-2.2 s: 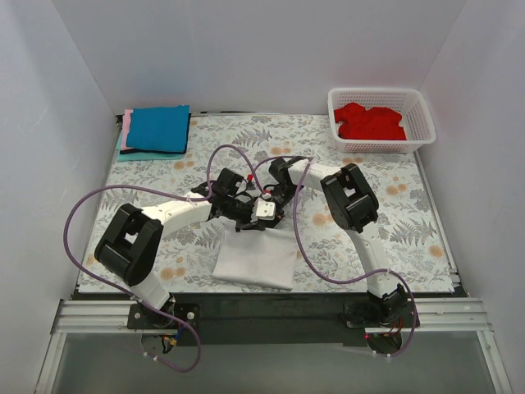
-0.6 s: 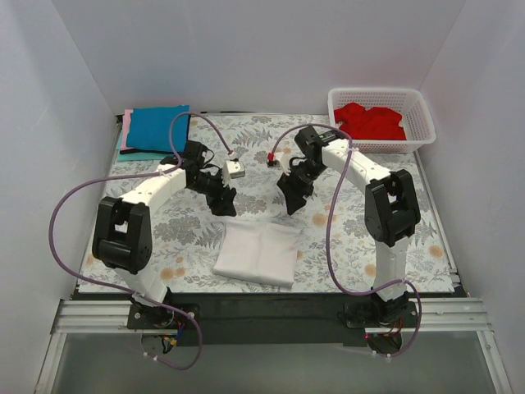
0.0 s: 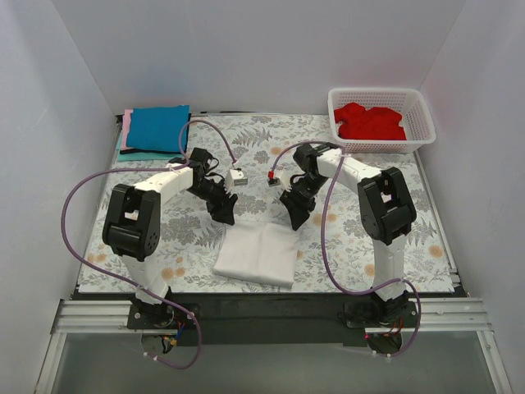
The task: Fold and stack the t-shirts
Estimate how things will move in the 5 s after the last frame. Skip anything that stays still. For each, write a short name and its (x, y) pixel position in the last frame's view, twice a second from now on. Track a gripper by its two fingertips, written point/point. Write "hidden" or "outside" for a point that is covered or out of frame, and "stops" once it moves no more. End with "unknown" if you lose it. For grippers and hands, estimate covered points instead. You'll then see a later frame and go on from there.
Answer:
folded white t-shirt: (258, 253) (258, 249) (262, 235) (266, 219) (267, 215) (264, 218) stops
robot's left gripper: (232, 214)/(235, 223) (231, 216)/(231, 217) (232, 208)/(233, 209) (227, 184)/(236, 190) (249, 193)/(261, 195) (248, 244)/(259, 232) (238, 240)/(248, 228) (249, 240)/(260, 236) (242, 242)/(252, 233) (248, 193)/(260, 187) (232, 195)/(242, 183)
robot's right gripper: (293, 230)/(296, 224) (296, 224)/(296, 224) (296, 211)/(296, 211) (292, 184)/(298, 177) (281, 198)/(291, 189) (276, 239)/(287, 242) (287, 236)/(297, 241) (277, 251)/(285, 249) (287, 250)/(295, 252) (276, 195)/(283, 192) (282, 193)/(290, 195)

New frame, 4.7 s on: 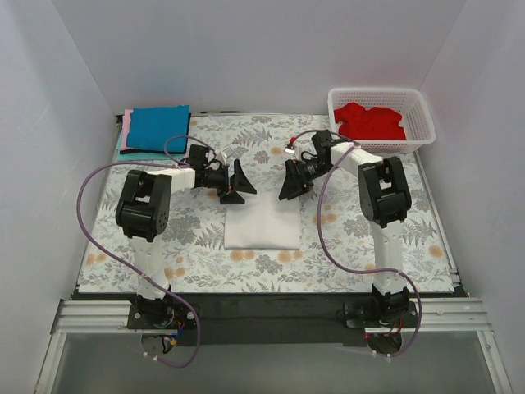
folded white t-shirt: (262, 220) (262, 217) (262, 216) (262, 216) (262, 216) (263, 215) (265, 213) (265, 212) (260, 211) (240, 195) (216, 157)
robot's left gripper: (244, 201)/(256, 191) (227, 193)/(238, 181) (186, 189)/(201, 176) (186, 219)/(201, 203) (185, 221)/(200, 204) (192, 223)/(205, 206) (208, 223)/(217, 202) (226, 218)/(233, 196) (233, 203)/(236, 197) (222, 180)/(223, 179) (204, 130)/(206, 130)
robot's right gripper: (279, 198)/(287, 198) (283, 190)/(291, 191) (253, 195)/(260, 182) (229, 249)/(232, 235) (227, 247)/(229, 238) (228, 239)/(228, 239) (233, 220)/(233, 220) (233, 223)/(233, 223) (226, 217)/(226, 217) (239, 219)/(250, 202) (268, 209)/(282, 193)

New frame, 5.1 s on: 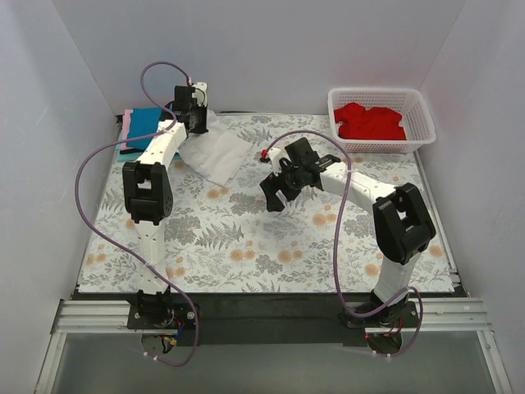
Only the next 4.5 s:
folded white t-shirt: (213, 150) (195, 130) (185, 122) (181, 116) (170, 116) (165, 119) (161, 122) (159, 122) stops
robot's left gripper: (203, 128)/(205, 128) (185, 107)/(187, 107) (175, 100)/(177, 100) (172, 95)/(174, 95) (156, 94)/(158, 94) (146, 101)/(148, 101) (136, 104)/(137, 105) (134, 102)/(135, 103) (111, 86)/(134, 93) (183, 94)/(207, 99)
robot's right gripper: (268, 209)/(282, 193) (269, 210)/(283, 195) (270, 210)/(284, 194) (270, 210)/(284, 195) (270, 210)/(284, 195) (271, 214)/(285, 199) (271, 217)/(285, 202) (271, 220)/(285, 205) (271, 216)/(286, 201) (306, 176)/(326, 163)

